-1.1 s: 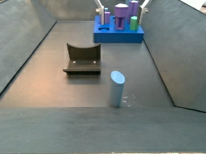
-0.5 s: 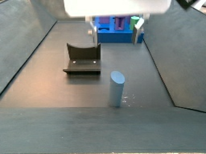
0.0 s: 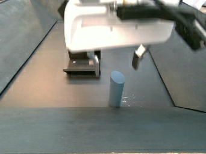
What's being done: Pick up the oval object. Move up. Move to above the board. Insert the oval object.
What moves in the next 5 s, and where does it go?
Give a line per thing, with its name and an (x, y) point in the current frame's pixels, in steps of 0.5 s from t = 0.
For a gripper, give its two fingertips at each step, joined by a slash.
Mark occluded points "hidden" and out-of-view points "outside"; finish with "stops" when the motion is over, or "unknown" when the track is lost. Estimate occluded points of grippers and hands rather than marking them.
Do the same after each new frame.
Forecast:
light blue oval peg: (117, 89) (117, 89) (117, 89) (117, 85) (116, 80) (116, 76) (116, 61) (117, 43) (118, 25) (120, 7) hidden
gripper: (100, 73)/(132, 68) (100, 95)/(130, 87) (107, 91)/(125, 86) (108, 88)/(121, 85) (107, 88)/(120, 84) (106, 78)/(120, 74) (106, 63)/(121, 60) (107, 40)/(123, 38) (109, 12)/(127, 11) outside outside

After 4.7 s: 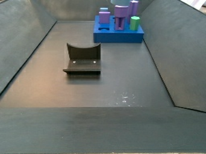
light blue oval peg: (120, 0) hidden hidden hidden hidden hidden hidden (112, 0) (114, 0) (116, 1) (113, 5)
gripper: outside outside outside outside outside outside outside outside outside outside (114, 1)/(114, 3)

